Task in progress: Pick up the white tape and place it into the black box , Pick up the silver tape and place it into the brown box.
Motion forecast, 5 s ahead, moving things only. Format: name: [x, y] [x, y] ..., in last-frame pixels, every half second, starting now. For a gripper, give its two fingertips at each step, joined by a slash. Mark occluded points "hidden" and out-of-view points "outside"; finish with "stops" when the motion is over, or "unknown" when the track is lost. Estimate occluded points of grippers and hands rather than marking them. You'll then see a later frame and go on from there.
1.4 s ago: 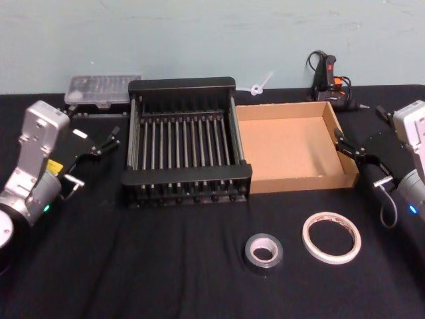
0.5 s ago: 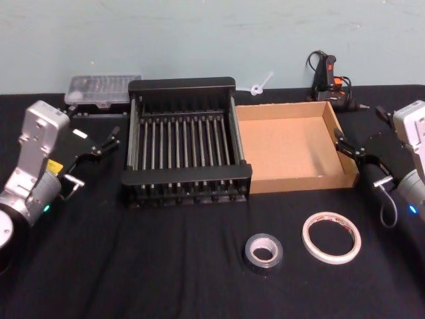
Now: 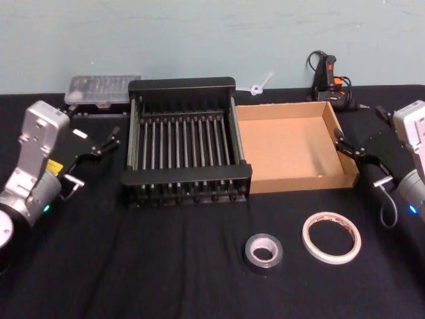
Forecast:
robot's right gripper: [337, 128]/[376, 109] [336, 130]/[375, 110] [344, 136]/[382, 116] [345, 165]/[381, 146] [338, 206]/[372, 188] [336, 226]/[368, 207] [334, 231]/[366, 213] stops

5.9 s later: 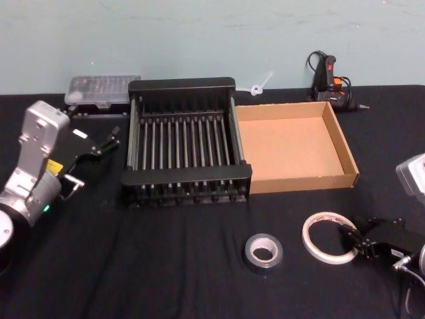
white tape roll: [331, 238] [333, 233] [334, 228] [336, 223] [320, 185] [301, 153] [274, 135] [243, 127] [218, 125] [211, 124] [211, 134]
robot's right gripper: [344, 227]/[355, 221] [349, 226]/[353, 224] [350, 226]/[353, 224] [351, 207]/[355, 205] [339, 166]/[343, 165] [318, 135]/[322, 133] [291, 116]/[295, 114] [257, 109]/[261, 107] [231, 106]/[234, 103] [225, 105]/[228, 102] [223, 106]/[230, 101]

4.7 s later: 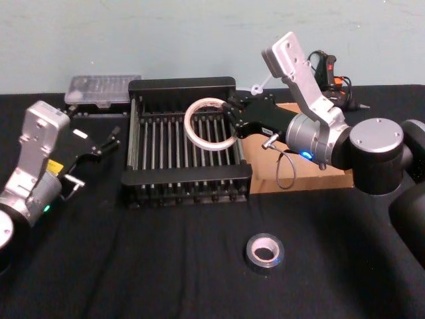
white tape roll: [211, 124] [210, 140] [210, 156] [209, 163] stops
robot's right gripper: [225, 105]/[228, 102] [219, 108]/[232, 98] [212, 114]/[239, 93] [211, 115]/[241, 92] [226, 111]/[257, 89] [261, 138]/[293, 116] [275, 186]/[304, 161] [270, 225]/[295, 196] [266, 239]/[289, 209] [262, 244]/[285, 214] [259, 243]/[282, 214]

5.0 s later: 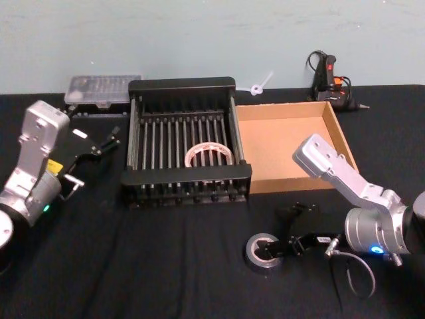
silver tape roll: [265, 254] [265, 254] [265, 254] [265, 254] [265, 254] [267, 251] [269, 245] [273, 220] [289, 169] [299, 143] [301, 143]
robot's right gripper: [259, 243]/[282, 214] [257, 245]/[280, 216] [258, 248]/[280, 219] [258, 248]/[281, 219] [260, 246]/[279, 221] [265, 239]/[274, 228] [269, 236]/[273, 230] [273, 211]/[278, 207] [295, 155]/[300, 151] [306, 130]/[312, 127] [307, 129]/[312, 126]

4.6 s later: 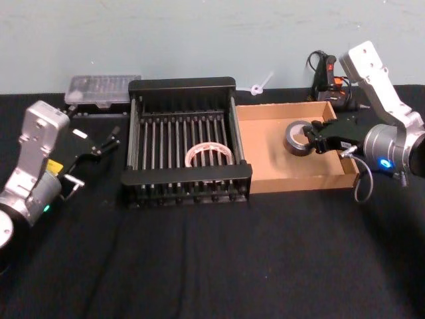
silver tape roll: [301, 138] [301, 144] [301, 150] [301, 154] stops
robot's right gripper: [307, 129]/[312, 126] [306, 129]/[313, 126] [298, 133]/[318, 122] [294, 136]/[326, 119] [312, 112]/[348, 94] [327, 126]/[367, 107] [330, 133]/[369, 116] stops

